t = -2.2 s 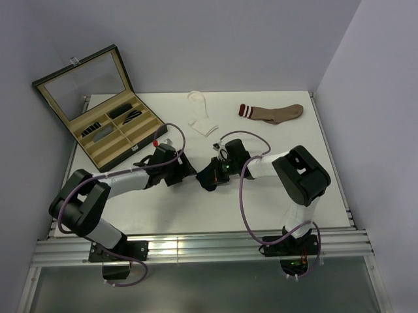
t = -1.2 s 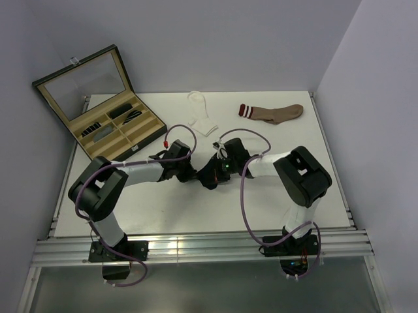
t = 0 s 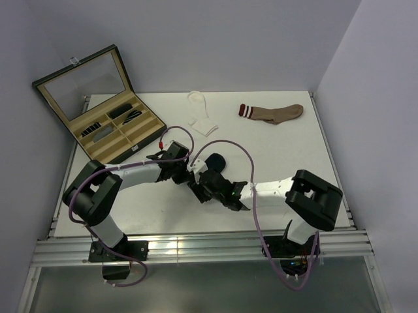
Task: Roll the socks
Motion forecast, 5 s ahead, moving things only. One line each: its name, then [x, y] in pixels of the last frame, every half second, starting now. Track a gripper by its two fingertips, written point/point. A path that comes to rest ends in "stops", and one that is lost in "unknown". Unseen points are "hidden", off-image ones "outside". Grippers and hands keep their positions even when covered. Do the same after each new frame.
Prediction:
robot's left gripper: [191, 178]/[191, 178] [191, 178]/[191, 178] [185, 177]/[190, 174] [178, 175]/[187, 168] [185, 177]/[188, 175] [190, 183]/[191, 182] [196, 178]/[197, 177] [200, 176]/[200, 176] [201, 176]/[202, 175] [200, 174]/[201, 173] [202, 172]/[203, 171]
robot's right gripper: [194, 191]/[202, 183] [194, 189]/[199, 184] [196, 184]/[196, 184] [201, 178]/[201, 178] [205, 180]/[205, 180] [207, 178]/[207, 178] stops

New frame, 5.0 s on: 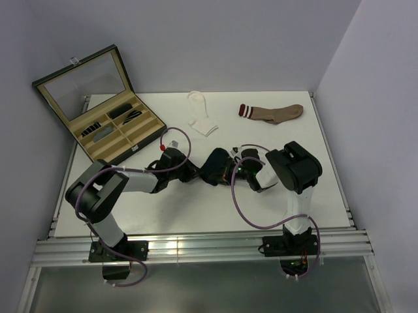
robot's right gripper: [208, 178]/[208, 178] [209, 178]/[209, 178] [214, 174]/[219, 176] [212, 174]/[216, 172] [210, 175]/[213, 173] [212, 175]/[214, 174] [215, 170]/[219, 167] [209, 177]/[213, 174] [210, 177]/[215, 173] stops

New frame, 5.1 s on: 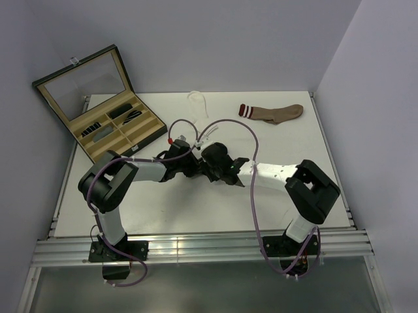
dark navy sock: [213, 160] [213, 160] [212, 160] [211, 161] [209, 162] [203, 169] [202, 171] [202, 169] stops
robot's left gripper: [206, 170]/[206, 170] [206, 170]/[206, 170] [205, 169]/[205, 169] [202, 167]/[202, 167] [201, 168]/[201, 168] [196, 173]/[197, 172] [182, 169]/[187, 165] [184, 180]/[189, 177] [186, 176]/[190, 173] [191, 172]/[191, 172] [191, 172]/[191, 172]
robot's right gripper: [209, 173]/[215, 169] [208, 175]/[213, 171] [208, 176]/[213, 173] [208, 175]/[212, 173] [208, 173]/[208, 173] [199, 185]/[199, 185] [197, 185]/[197, 185] [197, 181]/[197, 181] [197, 181]/[197, 181] [198, 180]/[198, 180] [195, 179]/[200, 178]

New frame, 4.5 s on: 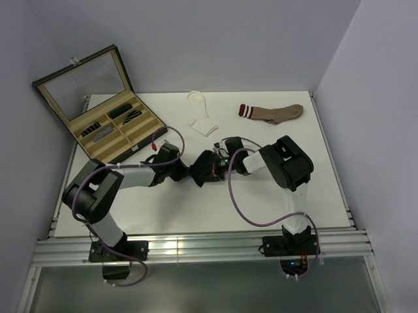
robot's left gripper: [191, 172]/[191, 172] [191, 172]/[191, 172] [191, 172]/[191, 172] [191, 172]/[191, 172] [191, 172]/[191, 172] [190, 172]/[190, 172] [182, 176]/[188, 171] [182, 178]/[190, 171] [187, 175]/[192, 171] stops

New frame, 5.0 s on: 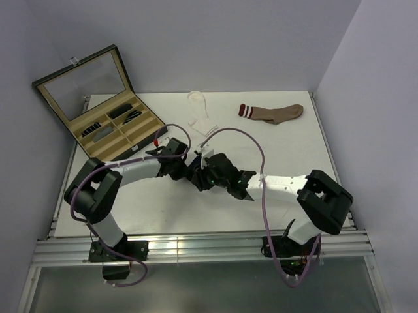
robot's right gripper: [192, 181]/[199, 176] [192, 183]/[198, 178] [191, 185]/[196, 180] [193, 183]/[193, 183] [196, 181]/[196, 181] [198, 181]/[198, 181] [198, 180]/[198, 180] [200, 179]/[201, 180] [199, 177]/[204, 175] [194, 183]/[200, 178] [192, 184]/[198, 179]

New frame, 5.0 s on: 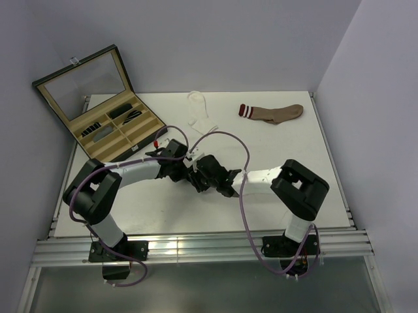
robot's left gripper: [187, 176]/[187, 176] [186, 176]/[188, 175] [183, 178]/[192, 170] [186, 178]/[193, 171] [190, 178]/[197, 172] [197, 174]/[197, 174] [196, 174]/[196, 174] [195, 174]/[195, 174] [195, 173]/[195, 173] [191, 170]/[192, 169] [184, 177]/[196, 168]
robot's right gripper: [192, 184]/[198, 179] [194, 182]/[194, 182] [200, 182]/[200, 182] [203, 181]/[203, 181] [203, 181]/[203, 181] [203, 179]/[206, 181] [209, 172]/[214, 172] [200, 183]/[205, 179] [200, 182]/[206, 178] [200, 179]/[200, 179] [201, 185]/[201, 185]

